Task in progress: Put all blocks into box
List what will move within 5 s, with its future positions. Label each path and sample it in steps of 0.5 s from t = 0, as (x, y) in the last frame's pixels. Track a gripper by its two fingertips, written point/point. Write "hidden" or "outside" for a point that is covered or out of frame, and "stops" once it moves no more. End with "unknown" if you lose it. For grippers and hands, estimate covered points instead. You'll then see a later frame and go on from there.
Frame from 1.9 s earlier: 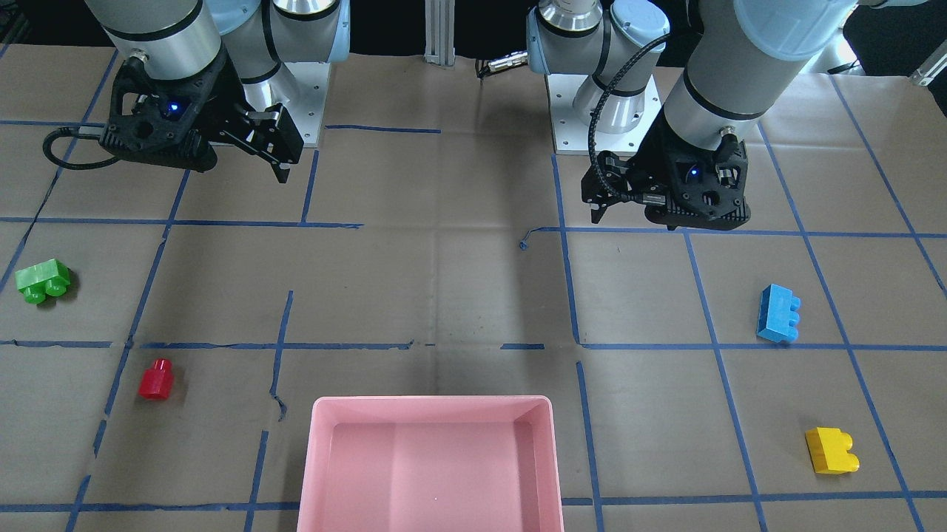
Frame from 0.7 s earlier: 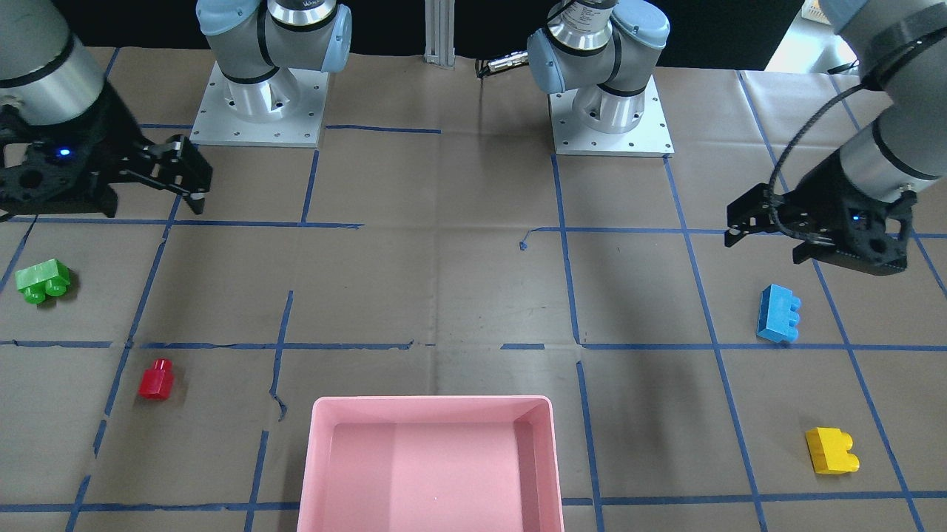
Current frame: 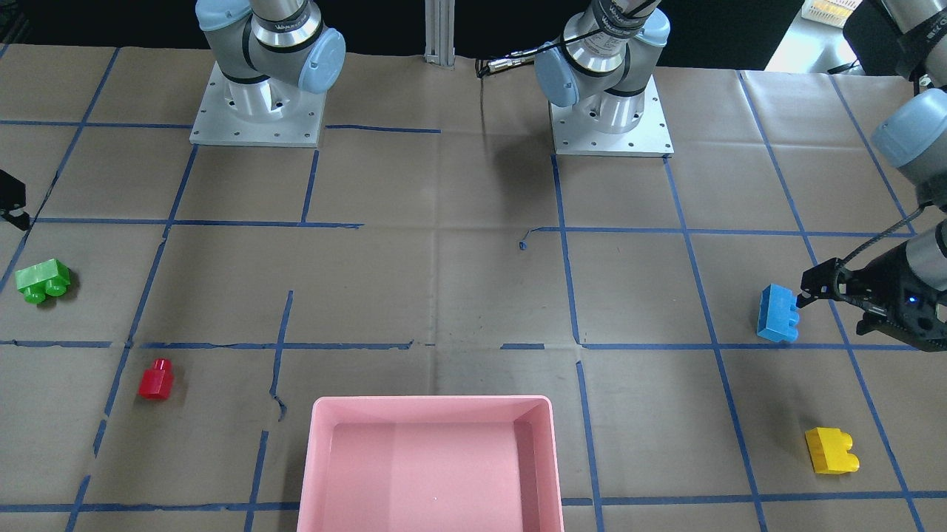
green block: (44, 281) (44, 281) (44, 281) (39, 285) (30, 290) (21, 296) (25, 313) (37, 335) (107, 374) (217, 424) (326, 473)
blue block: (778, 313) (778, 313) (778, 313) (770, 337) (758, 374) (746, 411) (670, 446) (555, 478) (508, 490) stops
robot's left gripper: (851, 328)/(796, 303) (819, 335)/(772, 309) (799, 334)/(755, 309) (792, 334)/(761, 316) (814, 362)/(779, 345) (787, 420)/(745, 402) (706, 474)/(659, 456) (559, 492)/(515, 476) (533, 490)/(482, 474) (648, 480)/(578, 465) (800, 430)/(735, 422)
robot's right gripper: (25, 227)/outside outside (43, 284)/outside (66, 279)/(11, 299) (67, 273)/(15, 292) (56, 281)/(17, 294) (13, 308)/outside (44, 329)/outside (138, 360)/(78, 361) (228, 388)/(169, 386) (352, 459)/(297, 456)

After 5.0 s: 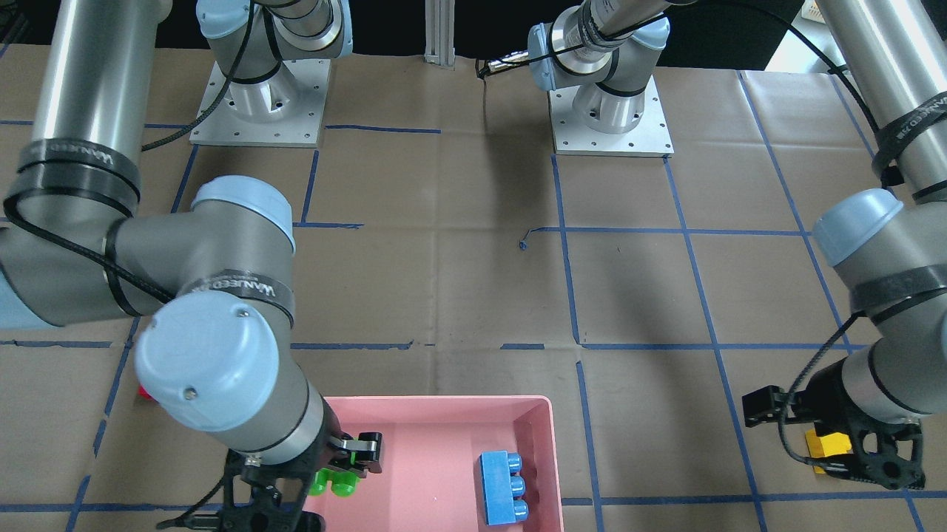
green block: (336, 477) (356, 508) (370, 529) stops
red block: (155, 380) (155, 380) (155, 380) (155, 380) (155, 380) (155, 380) (154, 381) (147, 384) (156, 393) (207, 414) (259, 436)
yellow block: (832, 451) (832, 451) (831, 451) (830, 452) (828, 453) (798, 463) (695, 487) (589, 489) (512, 490) stops
robot's left gripper: (808, 431)/(743, 423) (875, 445)/(813, 441) (880, 456)/(820, 450) (865, 458)/(809, 451) (846, 453)/(810, 448) (827, 465)/(787, 457) (694, 488)/(648, 481) (558, 482)/(514, 485) (548, 473)/(486, 479) (610, 421)/(540, 422) (646, 350)/(574, 348)
robot's right gripper: (359, 464)/(305, 461) (395, 485)/(342, 483) (391, 464)/(320, 461) (311, 415)/(232, 415) (180, 405)/(106, 410) (162, 382)/(103, 386) (181, 376)/(128, 379) (178, 377)/(140, 379) (149, 390)/(126, 391) (140, 412)/(112, 414) (274, 432)/(246, 431)

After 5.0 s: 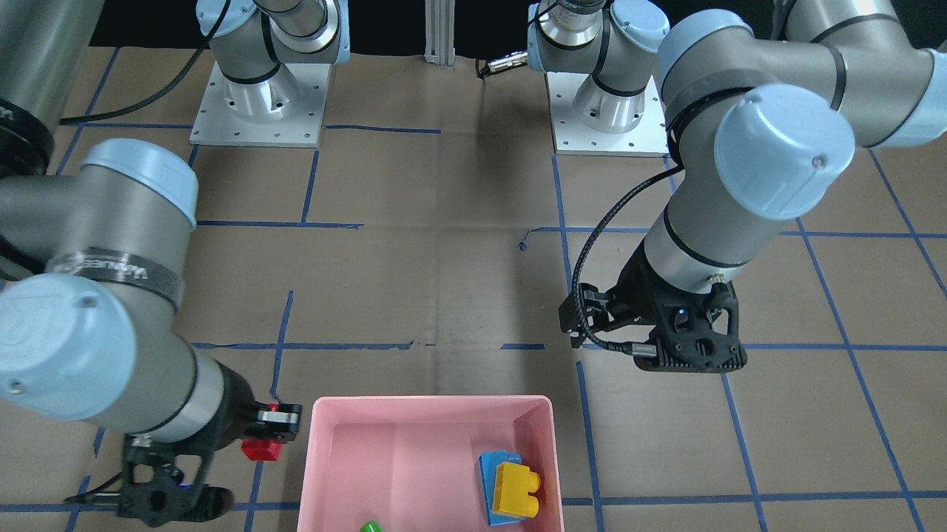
red block: (263, 437) (344, 468) hidden hidden hidden hidden hidden (355, 465) (353, 470) (350, 478) (347, 486)
robot's left gripper: (648, 343)/(576, 341) (671, 288)/(599, 288) (685, 269)/(614, 270) (694, 245)/(620, 247) (697, 238)/(623, 240) (694, 239)/(620, 239) (691, 233)/(618, 233) (692, 231)/(618, 231) (693, 224)/(620, 224) stops
robot's right gripper: (287, 435)/(259, 434) (369, 461)/(338, 458) (391, 460)/(325, 455) (409, 451)/(344, 449) (417, 445)/(351, 450) (416, 442)/(351, 445) (413, 429)/(350, 432) (412, 432)/(348, 434) (415, 459)/(346, 465) (411, 464)/(341, 488) (398, 463)/(329, 501)

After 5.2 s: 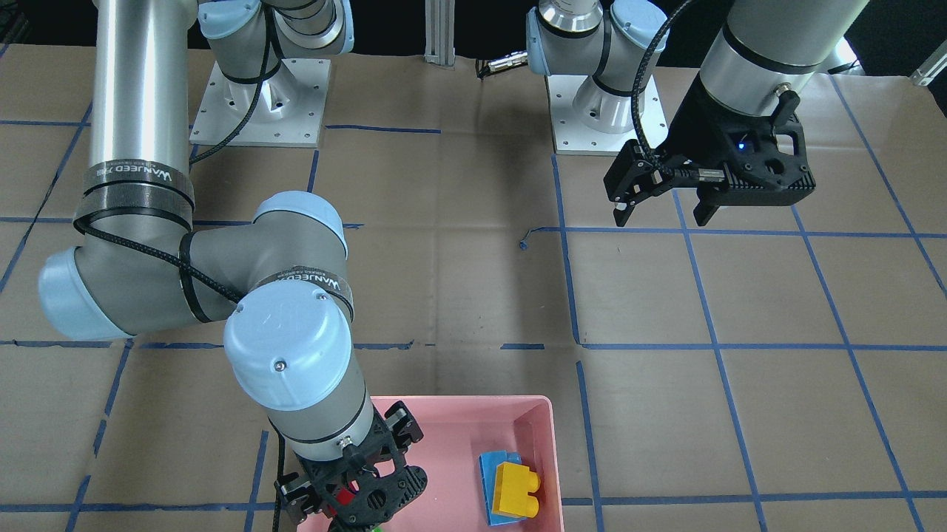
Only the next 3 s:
red block: (346, 489) hidden hidden hidden (345, 437) stops
robot's right gripper: (398, 461)/(332, 507) (395, 460)/(339, 520) (393, 461)/(337, 521) (324, 456)/(249, 505) (252, 337)/(165, 350) (262, 220)/(183, 215) (266, 196)/(189, 190)

